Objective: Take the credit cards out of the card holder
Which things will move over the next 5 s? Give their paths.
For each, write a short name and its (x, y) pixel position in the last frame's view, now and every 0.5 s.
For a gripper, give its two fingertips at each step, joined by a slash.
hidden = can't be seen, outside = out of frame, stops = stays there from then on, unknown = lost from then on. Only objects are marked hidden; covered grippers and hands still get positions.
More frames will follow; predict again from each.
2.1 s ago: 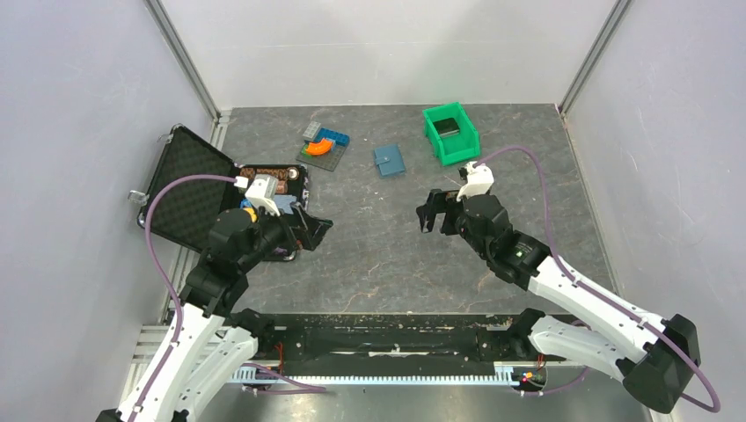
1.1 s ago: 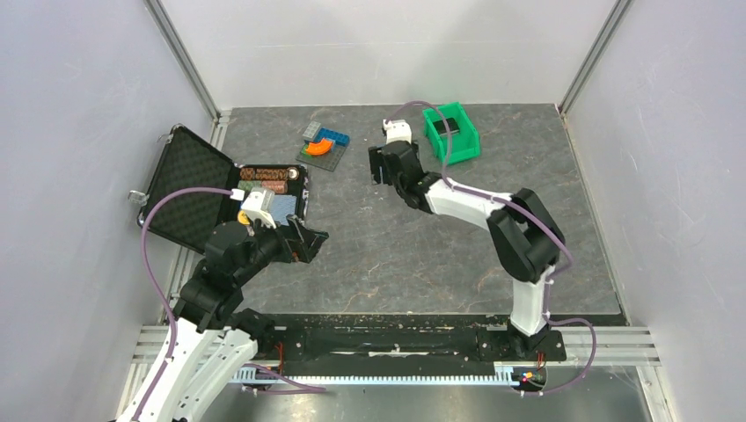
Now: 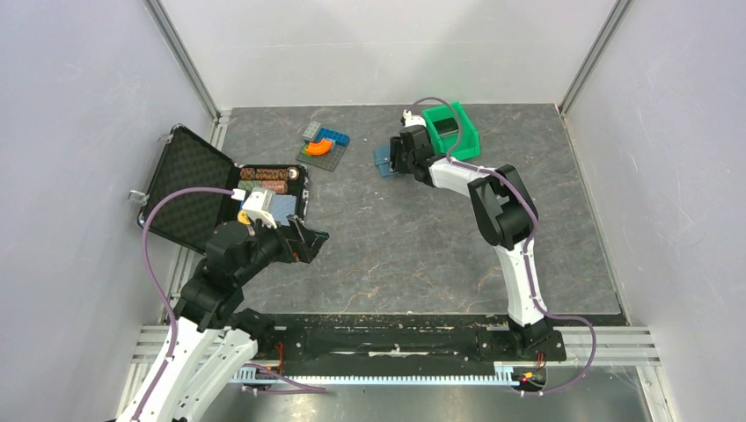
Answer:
blue card holder: (389, 161) (386, 169) (406, 234) (419, 265) (416, 273) (416, 273) (416, 272) (412, 269) (411, 271) (406, 276) (403, 277)
robot's left gripper: (300, 229)/(326, 233) (300, 230)/(327, 233) (302, 231)/(329, 233) (316, 239)/(341, 241) (346, 261)/(369, 261) (378, 270)/(397, 271) (387, 277)/(403, 278) (395, 273)/(411, 275) (394, 272)/(411, 274) (391, 274)/(408, 276) (386, 278)/(402, 281)
robot's right gripper: (393, 163)/(406, 163) (398, 172)/(399, 172) (422, 235)/(422, 235) (434, 271)/(434, 271) (430, 280)/(436, 280) (427, 274)/(436, 272) (426, 276)/(430, 276) (425, 269)/(425, 269) (421, 273)/(422, 273) (413, 275)/(413, 275) (411, 276)/(411, 276)

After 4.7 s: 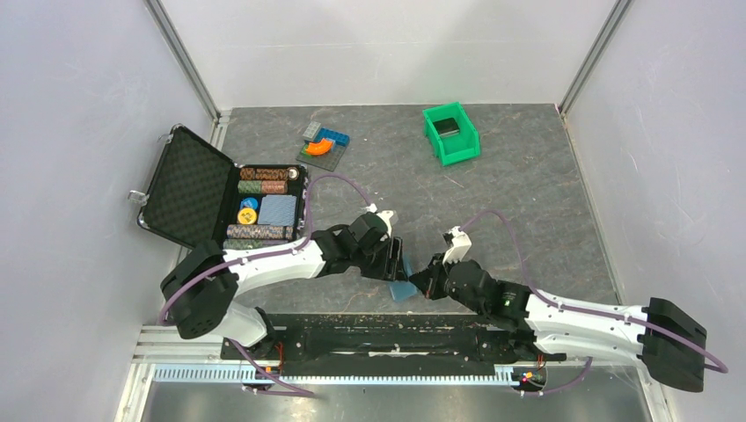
robot's left gripper: (389, 275)/(405, 278) (385, 280)/(398, 282) (384, 279)/(399, 281) (396, 278)/(396, 278) (389, 278)/(389, 278) (393, 274)/(404, 277) (394, 277)/(407, 280) (400, 277)/(401, 278) (398, 276)/(398, 276) (386, 277)/(386, 277) (381, 282)/(381, 282)
robot's right gripper: (410, 277)/(411, 277) (410, 275)/(411, 275) (410, 275)/(410, 275) (411, 274)/(411, 274) (419, 269)/(420, 269) (415, 273)/(416, 273) (413, 275)/(413, 275) (414, 276)/(415, 275) (415, 274)/(416, 274) (422, 271)/(422, 271) (420, 266)/(436, 261)

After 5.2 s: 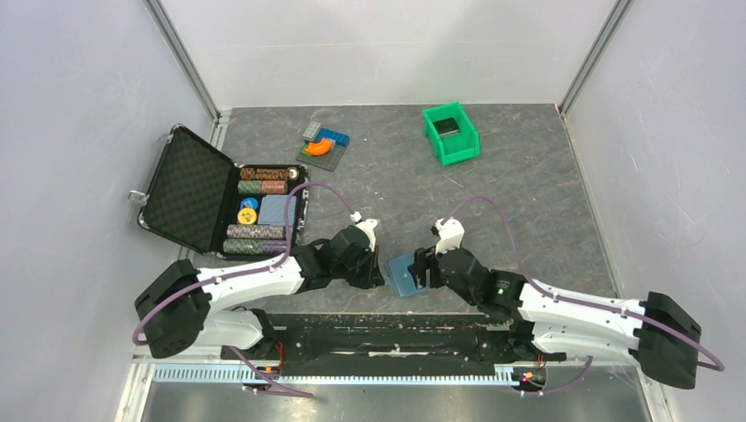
blue card holder: (408, 274) (406, 276) (405, 276) (402, 271) (400, 271) (405, 267) (409, 265) (405, 265) (402, 266) (398, 263) (396, 262)
robot's left gripper: (383, 281)/(383, 281) (382, 282)/(382, 282) (380, 282)/(380, 282) (376, 284)/(376, 284) (374, 284)/(374, 284) (372, 286)/(372, 286) (372, 286)/(372, 286) (373, 284)/(373, 284) (373, 283)/(373, 283) (369, 284)/(369, 284) (366, 284)/(366, 284)
robot's right gripper: (409, 267)/(433, 258) (396, 283)/(425, 269) (400, 281)/(427, 268) (413, 265)/(437, 257) (410, 266)/(432, 257) (428, 259)/(444, 254) (438, 265)/(449, 262) (400, 263)/(406, 260) (392, 272)/(402, 266) (387, 275)/(407, 261) (392, 272)/(408, 262)

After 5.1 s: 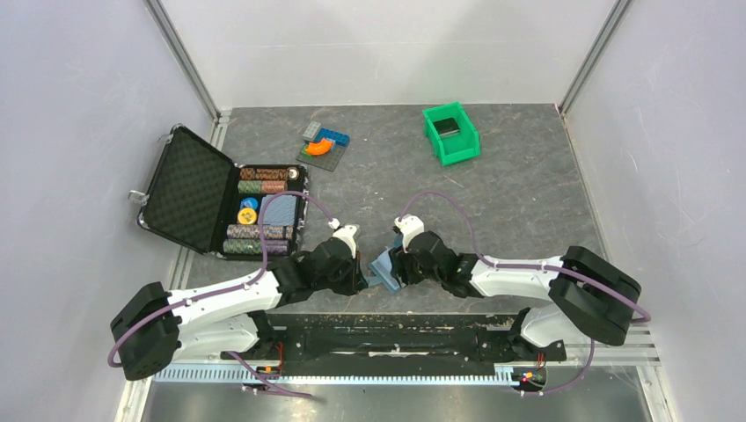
blue card holder: (396, 262) (397, 261) (399, 261) (393, 267) (392, 269) (389, 270) stops
robot's right gripper: (393, 271)/(408, 262) (400, 263)/(416, 255) (415, 261)/(432, 254) (405, 245)/(418, 239) (380, 270)/(394, 259) (382, 272)/(402, 257) (380, 273)/(401, 258) (380, 277)/(402, 260) (383, 278)/(402, 263) stops

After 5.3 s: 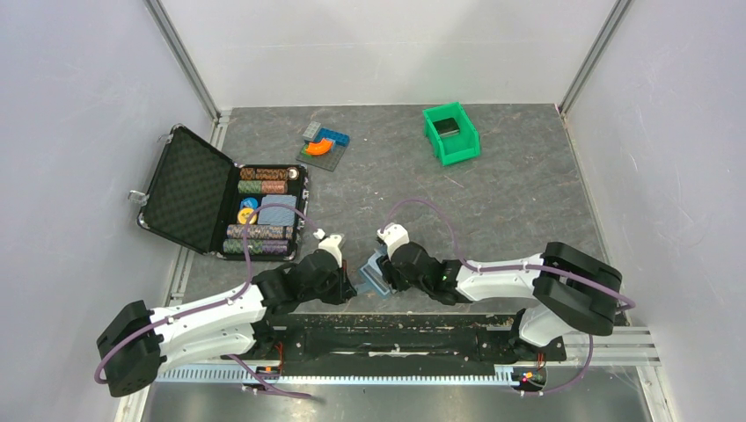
blue card holder: (384, 272) (392, 274) (398, 274) (401, 275) (401, 275) (404, 275) (408, 275) stops
robot's left gripper: (355, 292)/(355, 292) (350, 288)/(350, 288) (351, 272)/(361, 272) (378, 272)/(380, 272) (386, 273)/(388, 273) (393, 274)/(395, 274) (402, 271)/(403, 271) (414, 267)/(415, 267) (422, 263)/(424, 264) (423, 261)/(424, 262) (399, 242)/(401, 242)
robot's right gripper: (385, 276)/(397, 266) (399, 276)/(404, 273) (404, 280)/(408, 279) (404, 280)/(407, 279) (403, 281)/(407, 280) (402, 281)/(411, 279) (404, 277)/(423, 274) (410, 268)/(437, 264) (419, 265)/(438, 259) (415, 266)/(424, 262) (415, 273)/(424, 269)

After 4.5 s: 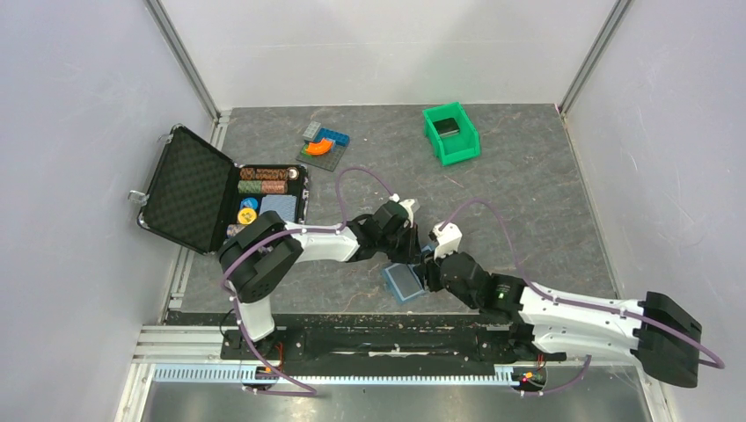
robot's left gripper: (422, 261)/(424, 261) (395, 245)/(398, 245) (374, 275)/(385, 275) (381, 282)/(389, 282) (384, 281)/(384, 281) (380, 282)/(380, 282) (377, 282)/(377, 282) (369, 280)/(369, 280) (357, 270)/(365, 270) (379, 263)/(385, 263) (387, 266)/(394, 266)
robot's right gripper: (414, 267)/(423, 262) (416, 273)/(424, 269) (411, 274)/(420, 270) (400, 278)/(421, 270) (397, 281)/(421, 272) (400, 281)/(421, 272) (403, 276)/(425, 267) (411, 268)/(425, 262) (423, 271)/(432, 268) (410, 264)/(417, 261) (416, 271)/(421, 269)

